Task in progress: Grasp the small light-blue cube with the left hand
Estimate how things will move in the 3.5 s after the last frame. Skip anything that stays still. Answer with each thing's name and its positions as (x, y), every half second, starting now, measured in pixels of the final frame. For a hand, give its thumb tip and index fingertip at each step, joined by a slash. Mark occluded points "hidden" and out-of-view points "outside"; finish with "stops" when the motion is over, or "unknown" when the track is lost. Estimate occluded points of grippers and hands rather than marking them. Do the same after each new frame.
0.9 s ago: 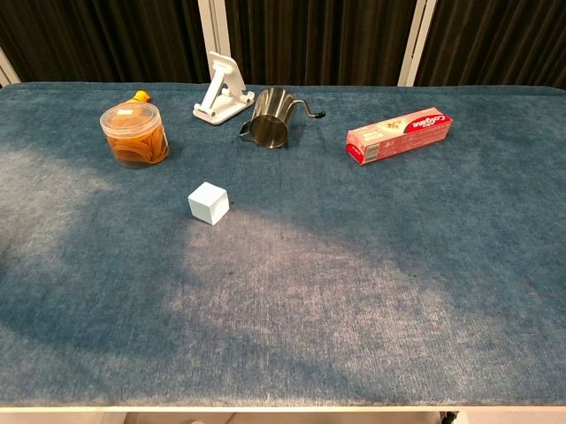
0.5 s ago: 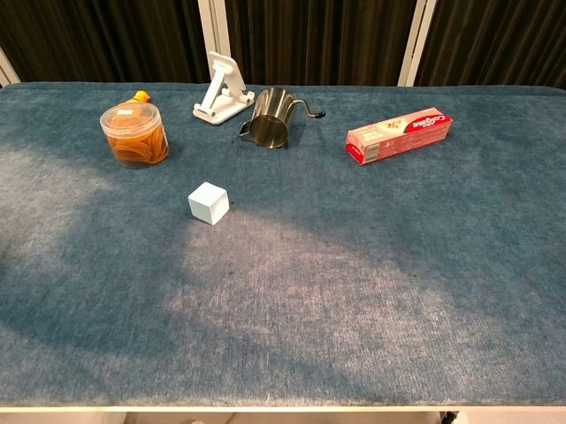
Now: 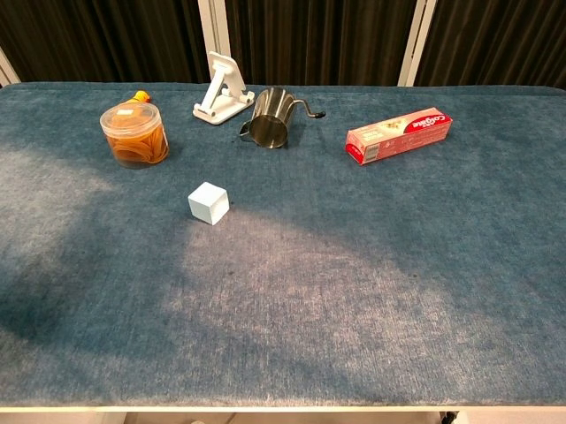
small light-blue cube: (209, 203) (209, 203) (209, 203) (209, 203) (207, 203) (199, 194) (200, 130) (195, 37)
left robot hand: outside (86, 258)/(141, 176) (145, 236)/(195, 175) (172, 228)/(219, 178) (193, 222)/(231, 185) (194, 205)/(216, 184) (195, 141)/(219, 115) (187, 46)/(218, 16)

